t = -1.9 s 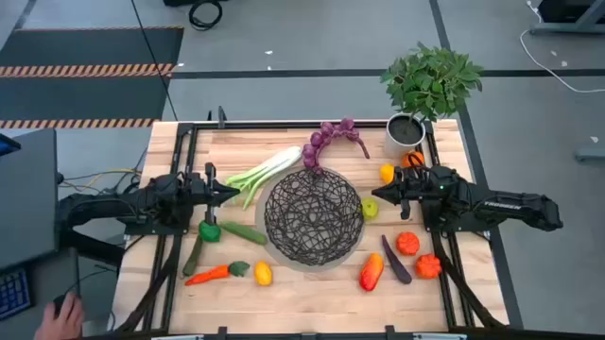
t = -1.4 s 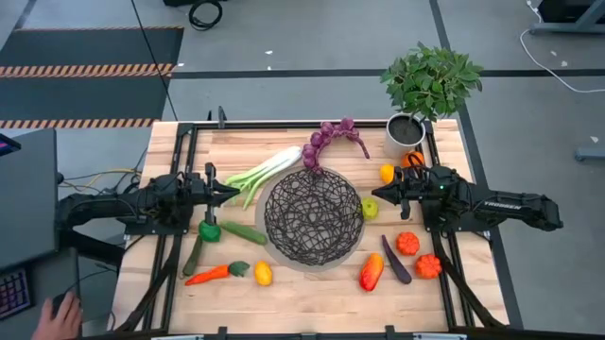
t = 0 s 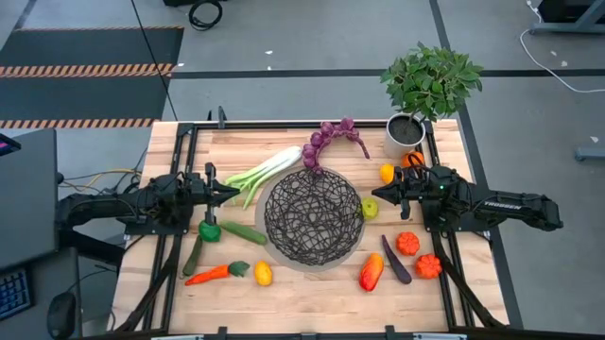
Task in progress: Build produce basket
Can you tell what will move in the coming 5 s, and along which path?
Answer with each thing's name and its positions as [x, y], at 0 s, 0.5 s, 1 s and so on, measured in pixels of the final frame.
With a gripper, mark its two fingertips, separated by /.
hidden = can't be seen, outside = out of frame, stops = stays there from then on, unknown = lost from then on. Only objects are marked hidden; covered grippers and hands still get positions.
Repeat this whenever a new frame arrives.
robot's left gripper: [240, 191]/[240, 192] [240, 191]/[240, 192] [240, 190]/[240, 193] [240, 190]/[240, 192] [241, 184]/[241, 186] [278, 157]/[278, 159] [301, 144]/[302, 146] [297, 154]/[297, 156] [262, 152]/[263, 154] [246, 169]/[248, 175] [238, 182]/[242, 194]
robot's right gripper: [371, 192]/[371, 192] [371, 192]/[371, 192] [371, 192]/[371, 192] [371, 192]/[371, 192] [371, 192]/[371, 191] [372, 181]/[372, 181] [391, 146]/[391, 146] [357, 134]/[357, 134] [326, 154]/[326, 154] [318, 179]/[319, 179] [314, 161]/[314, 161]

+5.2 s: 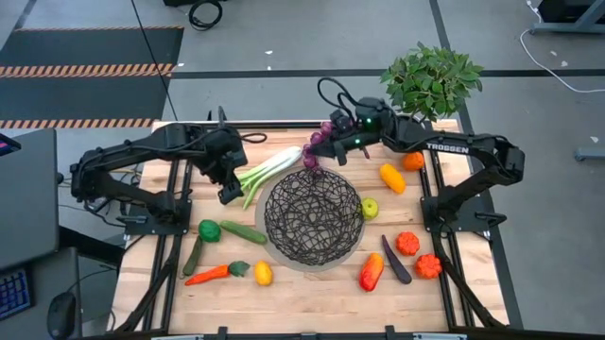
green cucumber: [243, 232] [243, 232] [243, 232] [243, 232] [244, 231] [245, 228] [242, 224] [244, 214] [304, 189] [312, 206] [311, 205]
robot's left gripper: [238, 183]/[243, 196] [233, 201]/[232, 215] [234, 220]/[229, 235] [239, 219]/[235, 234] [244, 221]/[242, 236] [245, 225]/[244, 234] [239, 220]/[239, 229] [239, 211]/[239, 219] [302, 184]/[305, 193] [306, 186]/[314, 202] [265, 216]/[270, 236]
robot's right gripper: [307, 151]/[307, 150] [303, 166]/[304, 155] [302, 177]/[306, 166] [302, 178]/[307, 167] [304, 181]/[307, 169] [304, 179]/[308, 169] [315, 150]/[315, 143] [341, 139]/[341, 130] [373, 169]/[374, 160] [388, 181]/[390, 172] [388, 184]/[390, 173]

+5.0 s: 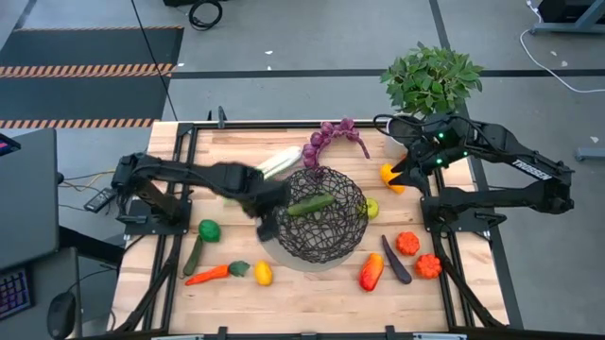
yellow lemon: [263, 273] [263, 273] [263, 273] hidden hidden hidden hidden [281, 230] [311, 197] [337, 198] [338, 199]
robot's left gripper: [265, 213]/[272, 232] [261, 242]/[263, 263] [260, 263]/[278, 268] [260, 269]/[278, 267] [254, 272]/[271, 271] [258, 276]/[276, 275] [265, 270]/[279, 271] [287, 216]/[300, 222] [305, 191]/[317, 204] [277, 219]/[287, 237] [232, 246]/[242, 266]
robot's right gripper: [389, 184]/[390, 173] [383, 187]/[390, 179] [382, 185]/[392, 175] [391, 198]/[395, 182] [392, 195]/[397, 179] [391, 194]/[397, 179] [390, 194]/[395, 178] [385, 190]/[391, 175] [390, 191]/[398, 178] stops

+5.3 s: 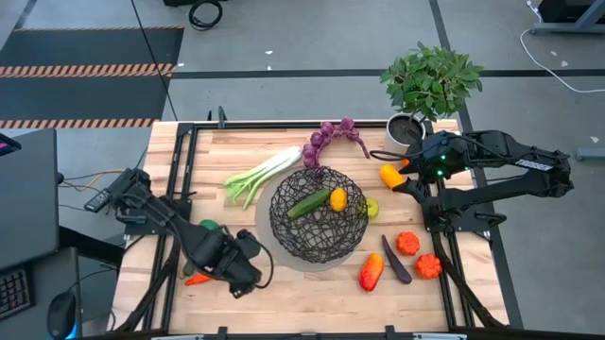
orange carrot: [218, 273] hidden [218, 273] [218, 272] [223, 270] [236, 268] [254, 251] [285, 211] [322, 200] [332, 221] [328, 221]
robot's left gripper: [234, 255]/[243, 275] [220, 271]/[228, 289] [209, 271]/[216, 287] [209, 266]/[216, 281] [213, 265]/[219, 276] [230, 270]/[234, 275] [250, 250]/[255, 255] [292, 203]/[297, 207] [310, 192]/[319, 198] [315, 187]/[327, 197] [321, 176]/[329, 186]
robot's right gripper: [393, 190]/[399, 174] [393, 190]/[399, 174] [394, 190]/[401, 176] [393, 190]/[402, 177] [394, 191]/[403, 178] [395, 191]/[402, 177] [394, 190]/[401, 175] [395, 191]/[401, 176] [404, 190]/[412, 179] [412, 194]/[418, 180] [412, 210]/[422, 199]

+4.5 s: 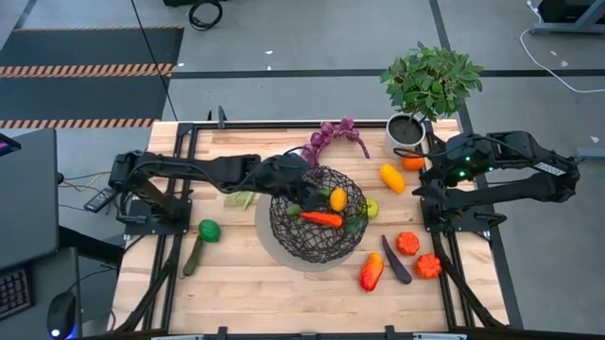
small orange pumpkin: [407, 243] [407, 243] [407, 243] [407, 244] [406, 246] [404, 237] [402, 228] [375, 204] [345, 193] [308, 194] [295, 194]
robot's left gripper: [315, 187]/[327, 197] [321, 176]/[329, 186] [315, 173]/[320, 186] [314, 177]/[319, 190] [314, 177]/[319, 190] [313, 177]/[319, 189] [311, 179]/[317, 190] [310, 176]/[317, 187] [312, 182]/[317, 195] [308, 195]/[313, 210] [307, 197]/[312, 212]
robot's right gripper: [412, 194]/[418, 180] [412, 210]/[422, 199] [406, 235]/[421, 225] [401, 245]/[419, 232] [398, 248]/[416, 237] [401, 250]/[418, 239] [404, 247]/[415, 234] [365, 189]/[375, 178] [340, 196]/[351, 184] [330, 196]/[344, 187] [375, 199]/[387, 181]

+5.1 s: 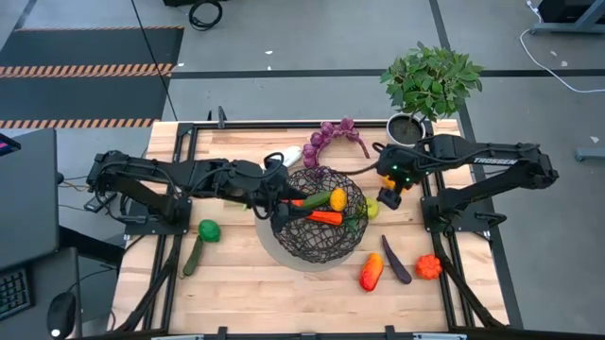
yellow lemon: [338, 199] [338, 199] [338, 199] [337, 198] [336, 198] [336, 198] [336, 198] [336, 198] [335, 198] [329, 195] [326, 197]
orange carrot: [330, 219] [330, 219] [330, 219] [328, 218] [327, 218] [327, 218] [327, 218] [327, 218] [327, 218] [323, 217] [318, 215]
green apple: [368, 208] [368, 208] [368, 208] [370, 207] [371, 207] [372, 207] [373, 202] [374, 195] [363, 185] [348, 212] [296, 228]
robot's left gripper: [307, 197]/[312, 212] [305, 186]/[314, 199] [305, 184]/[314, 195] [305, 184]/[314, 195] [305, 185]/[314, 194] [305, 185]/[314, 195] [305, 185]/[314, 195] [304, 184]/[314, 195] [304, 184]/[314, 195] [305, 186]/[314, 197] [303, 189]/[312, 201]
robot's right gripper: [379, 200]/[389, 180] [379, 210]/[377, 186] [372, 219]/[369, 196] [365, 214]/[365, 190] [368, 217]/[371, 195] [368, 218]/[373, 198] [369, 216]/[374, 201] [376, 210]/[382, 195] [367, 192]/[376, 179] [346, 195]/[358, 181] [361, 223]/[373, 210]

